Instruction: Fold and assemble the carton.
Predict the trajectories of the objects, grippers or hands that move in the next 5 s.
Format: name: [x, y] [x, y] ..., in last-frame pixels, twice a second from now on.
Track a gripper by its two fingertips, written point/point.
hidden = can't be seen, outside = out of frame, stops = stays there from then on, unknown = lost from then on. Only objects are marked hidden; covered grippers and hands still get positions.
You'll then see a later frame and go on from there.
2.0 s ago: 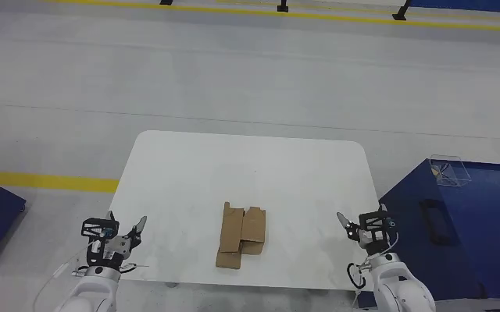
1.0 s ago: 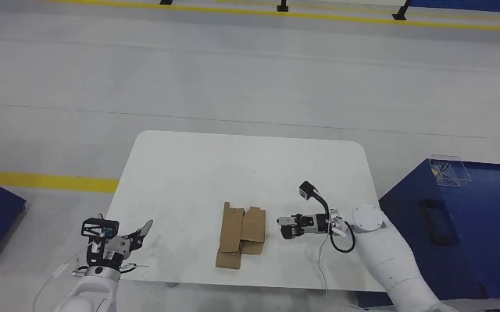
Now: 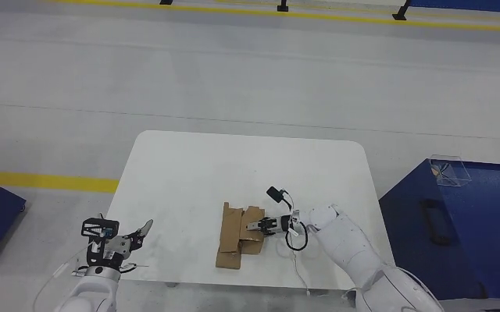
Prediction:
brown cardboard carton: [240, 234] [239, 204] [260, 221] [305, 214] [350, 207] [316, 153] [303, 179] [273, 175] [272, 179] [272, 183] [272, 187]
robot's right gripper: [246, 227]/[253, 230] [243, 202]/[243, 202] [272, 222]/[272, 222] [281, 231]/[281, 230] [345, 216]/[344, 217] [304, 164]/[305, 164] [299, 173]/[299, 174] [288, 181]/[287, 181] [282, 186]/[282, 186] [322, 178]/[323, 177] [289, 201]/[289, 201]

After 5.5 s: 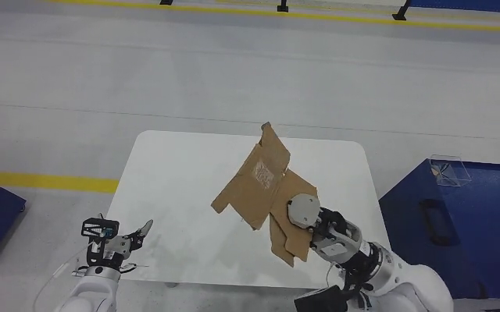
brown cardboard carton: [272, 192] [302, 169] [262, 212] [260, 214] [246, 231] [232, 248] [221, 254] [227, 220] [240, 206] [240, 209] [247, 217]
robot's left gripper: [103, 215]/[154, 222] [103, 215]/[154, 222] [103, 215]/[154, 222] [152, 224]/[182, 231] [196, 257]/[186, 255] [207, 263]/[205, 262] [206, 261]/[206, 261] [205, 220]/[204, 220] [225, 213]/[224, 213] [217, 210]/[213, 210] [179, 187]/[128, 187]
robot's right gripper: [286, 203]/[287, 203] [307, 187]/[307, 186] [275, 213]/[275, 213] [272, 215]/[271, 215] [242, 248]/[241, 248] [232, 258]/[232, 258] [242, 258]/[230, 257] [275, 251]/[271, 210] [256, 247]/[255, 219] [251, 233]/[251, 232] [263, 242]/[263, 242]

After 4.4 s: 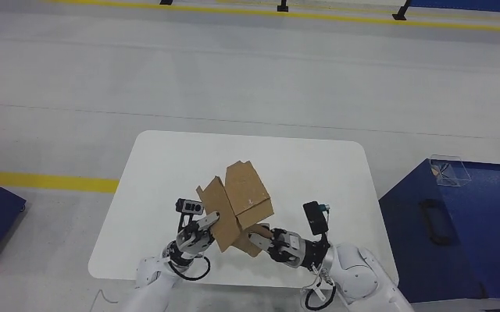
brown cardboard carton: [238, 208] [247, 214] [248, 230] [249, 246] [245, 259] [245, 257] [248, 251] [255, 238] [260, 228] [258, 231] [255, 230]
robot's left gripper: [220, 213]/[220, 213] [183, 189]/[140, 188] [227, 207]/[183, 207] [249, 240]/[226, 231] [245, 234]/[220, 226] [245, 236]/[220, 227] [228, 215]/[206, 215] [218, 221]/[227, 237] [224, 223]/[245, 234] [232, 226]/[252, 233] [242, 226]/[242, 226]
robot's right gripper: [248, 234]/[248, 234] [261, 235]/[262, 235] [263, 266]/[263, 266] [267, 266]/[267, 265] [267, 268]/[267, 268] [267, 263]/[267, 262] [273, 244]/[273, 244] [289, 225]/[289, 224] [282, 230]/[282, 230] [274, 237]/[274, 237] [269, 238]/[269, 238]

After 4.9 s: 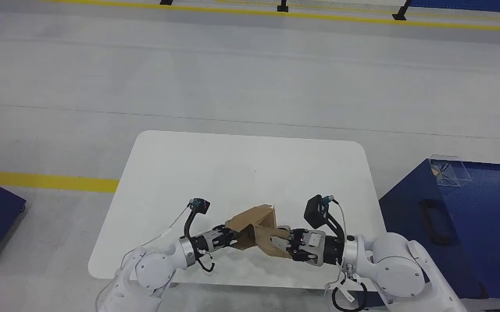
brown cardboard carton: [257, 229] [245, 231] [238, 224] [236, 206] [242, 211] [242, 212] [243, 214] [239, 210] [237, 208] [235, 207] [240, 216]
robot's left gripper: [242, 226]/[244, 226] [238, 226]/[239, 226] [233, 223]/[233, 223] [237, 216]/[237, 216] [240, 219]/[240, 218] [243, 225]/[243, 224] [246, 229]/[246, 229] [243, 225]/[243, 225] [239, 221]/[239, 221] [239, 221]/[239, 221] [244, 229]/[244, 229]
robot's right gripper: [269, 239]/[269, 238] [265, 242]/[270, 233] [273, 243]/[289, 206] [304, 218]/[317, 189] [299, 192]/[331, 179] [274, 207]/[310, 189] [271, 207]/[307, 189] [259, 220]/[293, 200] [266, 214]/[301, 193] [264, 211]/[299, 191] [275, 206]/[310, 188]

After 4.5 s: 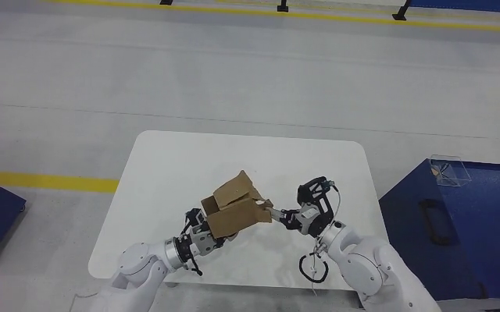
brown cardboard carton: [235, 207] [240, 216] [244, 225] [248, 234] [248, 233] [248, 232] [248, 230] [248, 228] [246, 225] [243, 222] [241, 219]
robot's left gripper: [239, 221]/[239, 221] [244, 229]/[244, 229] [248, 240]/[248, 240] [249, 249]/[249, 249] [248, 246]/[248, 246] [250, 246]/[250, 245] [250, 243]/[250, 243] [248, 239]/[248, 239] [245, 233]/[245, 233] stops
robot's right gripper: [264, 211]/[299, 191] [275, 206]/[310, 188] [271, 210]/[305, 191] [266, 214]/[301, 194] [277, 204]/[312, 185] [262, 222]/[296, 197] [260, 219]/[294, 195] [258, 218]/[291, 194] [269, 210]/[303, 190] [264, 220]/[298, 199] [254, 220]/[288, 197]

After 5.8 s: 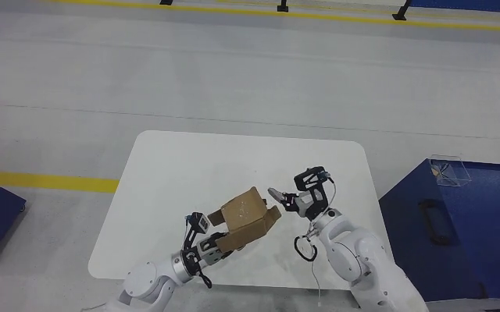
robot's right gripper: [267, 191]/[307, 173] [256, 203]/[296, 180] [248, 211]/[288, 186] [274, 205]/[312, 189] [261, 220]/[293, 202] [263, 215]/[294, 197] [259, 215]/[292, 195] [260, 214]/[293, 193] [256, 217]/[290, 195] [263, 215]/[296, 198] [256, 219]/[289, 200]

